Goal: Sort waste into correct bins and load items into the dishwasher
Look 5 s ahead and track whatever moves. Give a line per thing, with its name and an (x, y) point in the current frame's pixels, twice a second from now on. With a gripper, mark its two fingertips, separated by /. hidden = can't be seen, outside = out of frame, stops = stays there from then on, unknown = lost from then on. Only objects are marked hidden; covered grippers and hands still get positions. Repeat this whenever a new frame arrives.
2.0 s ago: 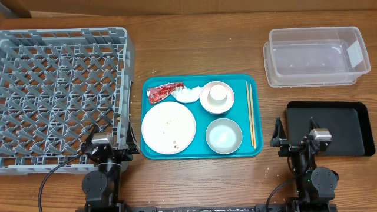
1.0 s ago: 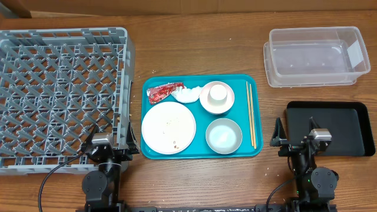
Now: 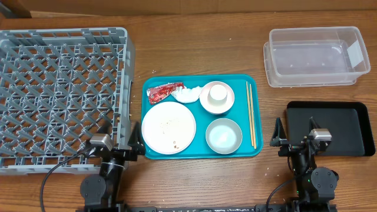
robot's left gripper: (110, 121)/(138, 123) (125, 116)/(147, 127) (143, 105)/(170, 107) (164, 105)/(190, 109) (187, 113)/(214, 119) (203, 123)/(230, 135) (220, 146)/(233, 154) (229, 145)/(240, 155) (229, 146)/(237, 153) (228, 148)/(233, 152) (241, 150)/(241, 150)

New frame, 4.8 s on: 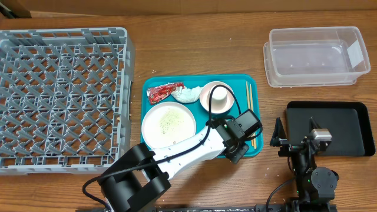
pale grey bowl: hidden hidden hidden (58, 61) (56, 77) (55, 81) (54, 91) (53, 97) stops
robot's left gripper: (233, 149)/(234, 149) (231, 118)/(231, 118) (93, 50)/(93, 50) (50, 57)/(50, 57) (48, 70)/(48, 70) (38, 80)/(28, 71) (20, 97)/(3, 85) (41, 63)/(41, 63) (162, 72)/(179, 71) (207, 81)/(230, 92) (205, 88)/(228, 101)

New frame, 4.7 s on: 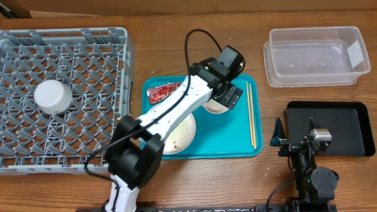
small white cup: hidden hidden hidden hidden (56, 46) (63, 58) stops
pink bowl: (217, 97) (217, 97) (216, 96) (216, 96) (216, 96) (216, 96) (216, 96) (216, 96) (214, 94) (210, 90) (210, 90)
robot's left gripper: (209, 85)/(232, 98) (208, 89)/(225, 99) (206, 82)/(222, 89) (88, 20)/(108, 15) (43, 48)/(57, 36) (46, 60)/(68, 41) (90, 34)/(111, 17) (207, 84)/(226, 87) (225, 113)/(242, 122) (222, 107)/(238, 116) (221, 89)/(236, 97)

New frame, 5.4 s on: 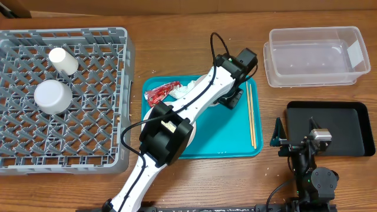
pink bowl: (209, 91) (210, 88) (168, 86) (116, 83) (80, 96) (86, 115) (80, 117) (70, 114) (61, 112) (54, 118) (48, 123)
robot's left gripper: (217, 99)/(228, 104) (223, 99)/(224, 99) (211, 66)/(211, 66) (134, 51)/(134, 51) (87, 86)/(87, 86) (85, 107)/(85, 107) (92, 115)/(92, 115) (64, 109)/(64, 109) (58, 106)/(58, 106) (56, 111)/(56, 111) (47, 124)/(44, 118)

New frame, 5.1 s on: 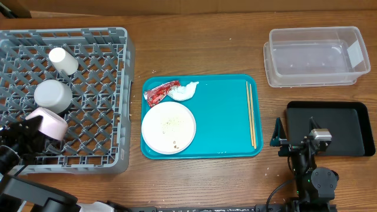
pink bowl: (47, 124) (45, 129) (45, 133) (46, 138) (46, 140) stops
robot's left gripper: (46, 127)/(40, 116) (34, 139)/(14, 116) (15, 113)/(15, 112) (41, 120)/(41, 119) (46, 136)/(46, 136) (48, 137)/(48, 137) (78, 96)/(89, 80) (150, 95)/(174, 90) (132, 122)/(164, 112) (139, 98)/(166, 82) (186, 102)/(217, 97)

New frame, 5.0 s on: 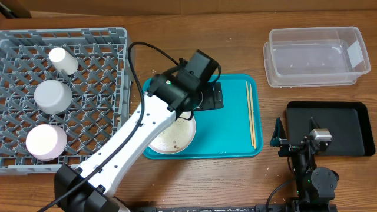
robot's left gripper: (186, 102)/(217, 97) (178, 99)/(209, 94) (172, 97)/(203, 92) (136, 101)/(165, 89) (52, 122)/(76, 90) (24, 158)/(39, 120) (26, 157)/(40, 119) (8, 180)/(14, 138) (6, 186)/(12, 145) (1, 195)/(5, 155) (2, 193)/(6, 154)
robot's right gripper: (279, 119)/(310, 119) (267, 122)/(291, 115) (280, 111)/(300, 107) (252, 88)/(280, 89) (239, 96)/(257, 97) (242, 108)/(255, 109) (244, 108)/(253, 108) (243, 111)/(253, 111) (242, 110)/(252, 111) (240, 111)/(251, 111) (237, 111)/(244, 111)

